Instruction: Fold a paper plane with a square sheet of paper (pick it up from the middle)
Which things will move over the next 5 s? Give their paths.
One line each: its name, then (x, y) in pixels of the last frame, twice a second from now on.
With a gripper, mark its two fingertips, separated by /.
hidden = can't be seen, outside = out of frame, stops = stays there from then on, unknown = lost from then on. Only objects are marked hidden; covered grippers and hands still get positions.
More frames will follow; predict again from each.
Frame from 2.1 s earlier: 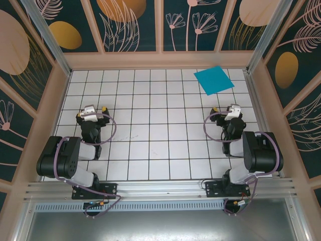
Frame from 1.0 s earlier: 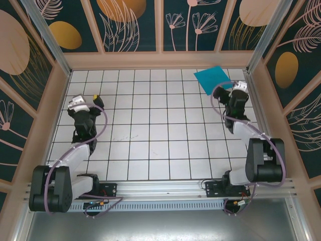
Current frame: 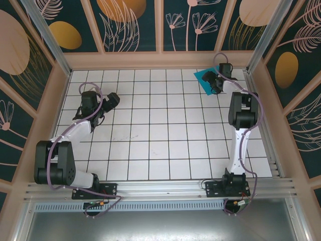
teal square paper sheet: (214, 80) (203, 92) (191, 103) (180, 114) (178, 122) (176, 129) (170, 141) (165, 148) (166, 147) (178, 137) (178, 137)
robot's left gripper: (104, 106)/(116, 97) (105, 107)/(117, 98) (107, 114)/(118, 105) (111, 116)/(122, 107) (114, 116)/(125, 108) (121, 120)/(132, 112) (141, 128)/(151, 121) (150, 140)/(154, 138) (151, 140)/(155, 138) (153, 137)/(157, 135) (136, 130)/(149, 122)
robot's right gripper: (205, 78)/(213, 86) (201, 82)/(211, 89) (178, 109)/(190, 113) (174, 106)/(189, 111) (179, 102)/(193, 107) (182, 118)/(196, 125) (173, 125)/(186, 132) (168, 128)/(173, 129) (165, 127)/(169, 127) (186, 118)/(193, 121) (172, 128)/(188, 127)

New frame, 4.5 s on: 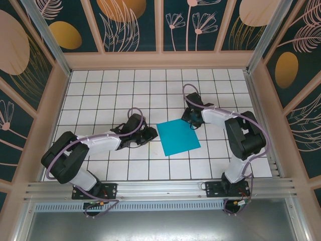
teal square paper sheet: (178, 137) (178, 137) (177, 137) (177, 137) (167, 129) (162, 123) (160, 119) (159, 122) (159, 129) (164, 132) (166, 132)
robot's left gripper: (153, 137)/(157, 135) (137, 130)/(149, 122) (129, 125)/(143, 118) (129, 126)/(143, 119) (133, 129)/(146, 121) (144, 125)/(151, 117) (150, 121)/(152, 116) (150, 120)/(150, 120) (150, 126)/(150, 126) (160, 127)/(160, 127) (161, 128)/(161, 128)
robot's right gripper: (185, 118)/(192, 121) (172, 127)/(188, 127) (172, 134)/(188, 132) (173, 133)/(186, 131) (168, 129)/(172, 129) (162, 116)/(164, 118) (162, 113)/(163, 116) (160, 116)/(162, 119) (160, 124)/(165, 129) (165, 121)/(174, 127) (170, 128)/(179, 133)

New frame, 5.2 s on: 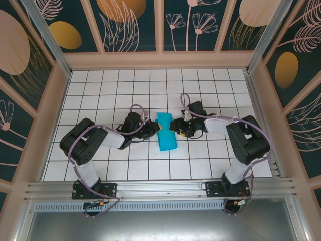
robot's left gripper: (161, 128)/(161, 128) (159, 131)/(161, 130) (143, 123)/(150, 118) (137, 124)/(149, 116) (134, 126)/(147, 118) (132, 127)/(145, 120) (135, 128)/(148, 120) (142, 127)/(153, 121) (155, 129)/(159, 126) (160, 131)/(162, 129) (161, 131)/(163, 130)

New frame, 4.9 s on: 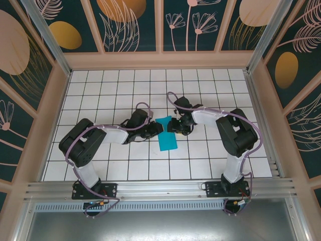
robot's right gripper: (170, 133)/(177, 134) (170, 133)/(177, 134) (170, 133)/(177, 134) (170, 123)/(179, 125) (167, 128)/(167, 128) (167, 132)/(167, 132) (177, 132)/(177, 132) (168, 127)/(169, 127) (176, 127)/(176, 127) (167, 124)/(167, 124) (174, 120)/(175, 120)

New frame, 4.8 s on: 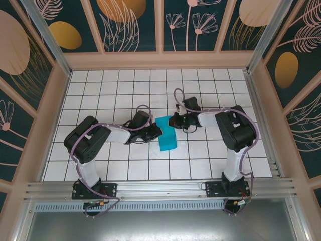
robot's right gripper: (169, 124)/(169, 124) (175, 116)/(175, 116) (167, 120)/(167, 120) (177, 113)/(177, 113) (169, 131)/(169, 131) (169, 132)/(169, 132) (177, 137)/(177, 137) (170, 138)/(170, 138) (177, 146)/(177, 146) (170, 137)/(170, 137) (173, 146)/(173, 146)

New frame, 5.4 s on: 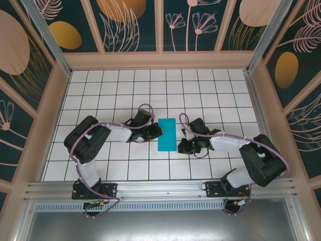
teal square paper sheet: (167, 135) (163, 132) (158, 130) (154, 128) (154, 128) (154, 128) (154, 128) (154, 128) (154, 129) (155, 131) (155, 133)
robot's left gripper: (161, 134)/(161, 134) (148, 128)/(149, 128) (152, 120)/(152, 120) (158, 120)/(158, 120) (159, 121)/(159, 121) (158, 122)/(159, 122) (158, 123)/(158, 122) (160, 120)/(161, 120) stops
robot's right gripper: (179, 151)/(179, 151) (169, 126)/(170, 126) (164, 128)/(164, 128) (161, 127)/(161, 127) (161, 127)/(161, 128) (161, 128)/(161, 128) (169, 142)/(169, 142) (162, 130)/(162, 130) (163, 133)/(163, 133) (165, 136)/(165, 136) (167, 140)/(168, 140)

